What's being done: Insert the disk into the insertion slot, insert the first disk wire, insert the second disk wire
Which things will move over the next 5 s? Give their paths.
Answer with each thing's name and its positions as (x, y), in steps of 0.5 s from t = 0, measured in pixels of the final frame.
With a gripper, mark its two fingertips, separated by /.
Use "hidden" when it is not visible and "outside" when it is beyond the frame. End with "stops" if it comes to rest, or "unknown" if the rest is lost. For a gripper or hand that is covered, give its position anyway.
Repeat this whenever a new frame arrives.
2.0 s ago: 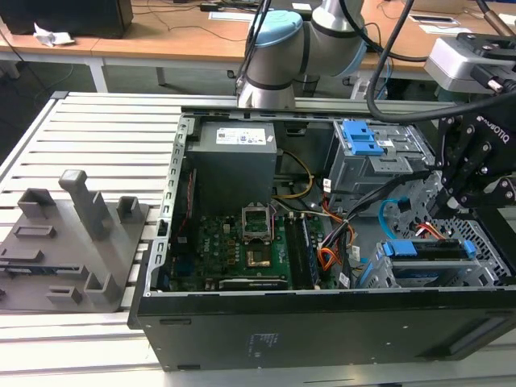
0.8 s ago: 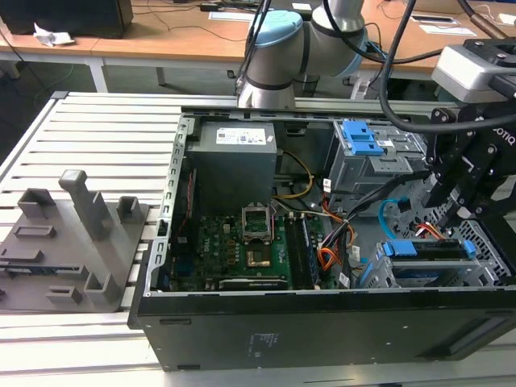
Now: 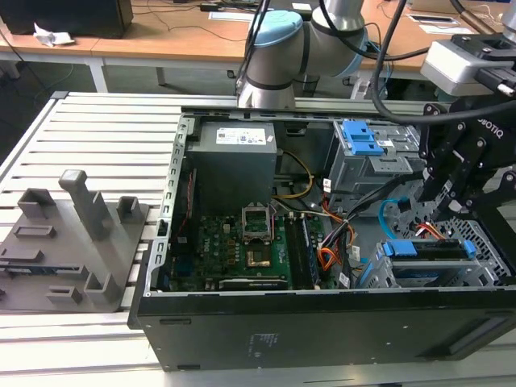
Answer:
blue SATA cable: (389, 215) (389, 215) (389, 215) (389, 215) (389, 215) (389, 215) (390, 216) (391, 217) (392, 220) (394, 222) (396, 223)
gripper: (428, 200)/(442, 217) (417, 194)/(430, 210) (402, 192)/(415, 207) (398, 196)/(411, 212) (396, 199)/(409, 214) (401, 205)/(404, 209) (401, 205)/(404, 209) (404, 208)/(407, 211) (410, 219)/(413, 222) (414, 227)/(418, 231) (418, 232)/(421, 236)

